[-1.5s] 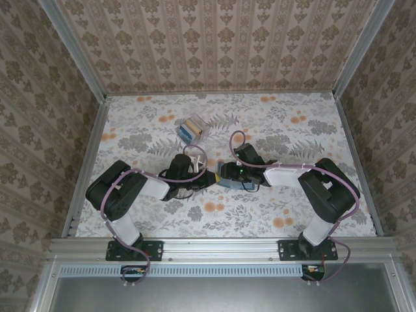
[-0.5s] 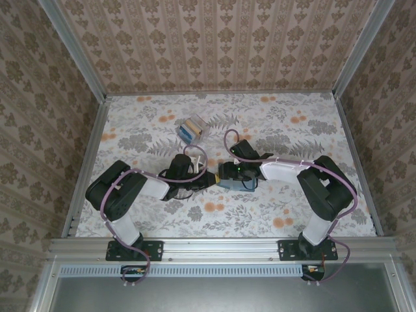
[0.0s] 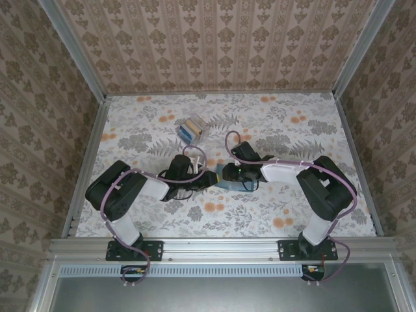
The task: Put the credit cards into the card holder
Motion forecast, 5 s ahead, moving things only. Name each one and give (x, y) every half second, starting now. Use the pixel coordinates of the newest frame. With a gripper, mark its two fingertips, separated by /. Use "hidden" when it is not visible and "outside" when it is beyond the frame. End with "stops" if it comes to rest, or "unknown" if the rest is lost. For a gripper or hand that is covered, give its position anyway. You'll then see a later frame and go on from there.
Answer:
clear plastic card box: (193, 130) (193, 130) (193, 130) (193, 130) (193, 130) (193, 130) (193, 130) (193, 130) (193, 130) (194, 131) (210, 135)
gold card with black stripe: (194, 127) (194, 127) (194, 127) (194, 127) (194, 127) (194, 127) (194, 127) (194, 127) (194, 127) (195, 127) (213, 132)
gold card with black stripe: (193, 128) (193, 128) (193, 128) (193, 128) (193, 128) (193, 128) (193, 128) (193, 128) (193, 128) (194, 129) (211, 133)
robot's left gripper: (215, 181)/(219, 180) (216, 181)/(218, 180) (216, 181)/(216, 181) (214, 181)/(214, 181) (205, 180)/(211, 177) (173, 165)/(183, 160) (167, 146)/(180, 141) (163, 136)/(173, 129) (157, 154)/(168, 146) (153, 164)/(164, 156) (154, 170)/(165, 162)
robot's right gripper: (225, 175)/(232, 176) (225, 175)/(231, 176) (235, 171)/(247, 172) (241, 167)/(254, 168) (224, 177)/(235, 175) (225, 176)/(235, 174) (227, 153)/(240, 151) (205, 126)/(215, 123) (204, 120)/(213, 119) (204, 127)/(210, 125) (223, 134)/(224, 134)

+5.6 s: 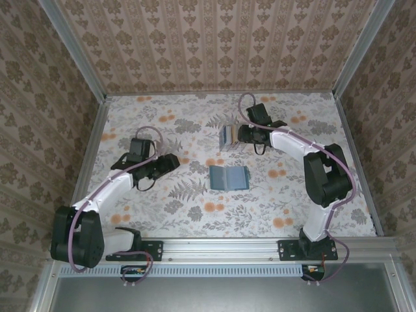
gold card with black stripe: (235, 135) (235, 135) (234, 135) (232, 136) (230, 136) (230, 135) (234, 142) (234, 165) (230, 176) (229, 177) (226, 177)
robot's left gripper: (166, 169)/(177, 163) (166, 169)/(177, 164) (166, 171)/(177, 167) (168, 174)/(178, 170) (169, 177)/(179, 173) (170, 178)/(180, 174) (182, 180)/(192, 178) (201, 178)/(207, 178) (206, 181)/(208, 181) stops
robot's right gripper: (242, 135)/(250, 136) (233, 128)/(244, 129) (228, 133)/(237, 133) (228, 135)/(235, 136) (229, 134)/(233, 136) (231, 136)/(233, 136) (238, 135)/(239, 135) (237, 164)/(238, 164) (235, 176)/(235, 176) (233, 174)/(234, 174) (231, 175)/(232, 175)

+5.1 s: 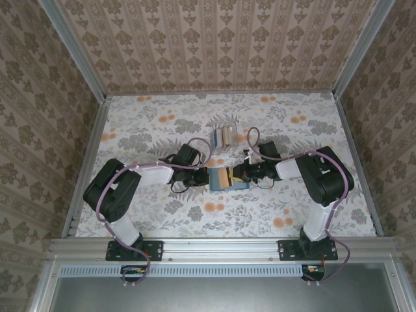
robot's right gripper: (229, 176)/(230, 177) (224, 176)/(227, 178) (229, 179)/(231, 180) (224, 181)/(226, 182) (231, 177)/(238, 178) (235, 184)/(244, 185) (237, 182)/(246, 184) (237, 183)/(245, 185) (237, 184)/(241, 185) (234, 183)/(236, 183) (230, 182)/(235, 183)

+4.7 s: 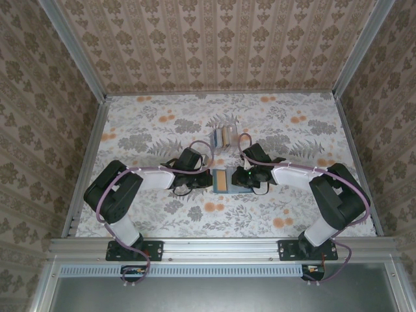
robot's left gripper: (212, 183)/(212, 183) (212, 183)/(212, 183) (212, 184)/(212, 184) (211, 184)/(211, 184) (205, 178)/(205, 178) (207, 179)/(207, 179) (208, 179)/(208, 179) (208, 179)/(208, 179) (199, 175)/(200, 174) (187, 173)/(196, 171) (165, 177)/(183, 173)
robot's right gripper: (233, 183)/(236, 183) (228, 182)/(233, 183) (227, 180)/(234, 183) (230, 178)/(236, 180) (232, 176)/(236, 178) (235, 176)/(235, 176) (235, 176)/(237, 177) (228, 179)/(233, 180) (219, 170)/(226, 171) (231, 133)/(241, 134) (225, 136)/(235, 136)

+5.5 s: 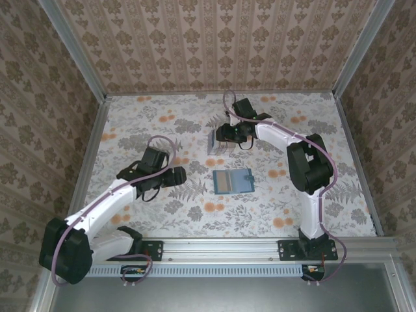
gold card with black stripe: (222, 138) (220, 139) (219, 138) (220, 138) (220, 138) (219, 138) (221, 136) (232, 145) (241, 169) (237, 179) (234, 180)
robot's left gripper: (164, 179)/(182, 176) (164, 181)/(182, 179) (165, 183)/(183, 180) (166, 183)/(184, 181) (168, 184)/(186, 181) (169, 183)/(186, 181) (171, 180)/(188, 178) (180, 177)/(195, 175) (194, 182)/(207, 182) (204, 184)/(213, 184) (206, 186)/(211, 186)
robot's right gripper: (218, 138)/(226, 139) (219, 140)/(222, 141) (220, 139)/(221, 139) (224, 139)/(224, 139) (225, 138)/(225, 138) (225, 139)/(225, 139) (225, 138)/(226, 138) (236, 134)/(237, 134) (244, 175)/(244, 175) (242, 179)/(242, 179) (241, 181)/(241, 181)

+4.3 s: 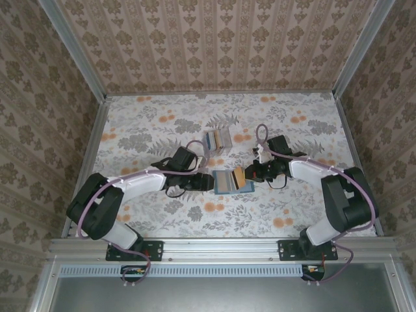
gold card with black stripe: (239, 178) (236, 179) (233, 181) (228, 182) (223, 184) stops
robot's left gripper: (201, 185)/(212, 186) (206, 185)/(211, 185) (209, 185)/(213, 185) stops
robot's right gripper: (243, 177)/(243, 177) (240, 179)/(241, 179) (240, 183)/(240, 183) (234, 185)/(234, 185) (227, 186)/(228, 186) (232, 183)/(239, 184) (240, 186)/(247, 187) (239, 187)/(245, 188) (233, 184)/(240, 186) (236, 184)/(243, 185) (238, 188)/(246, 188)

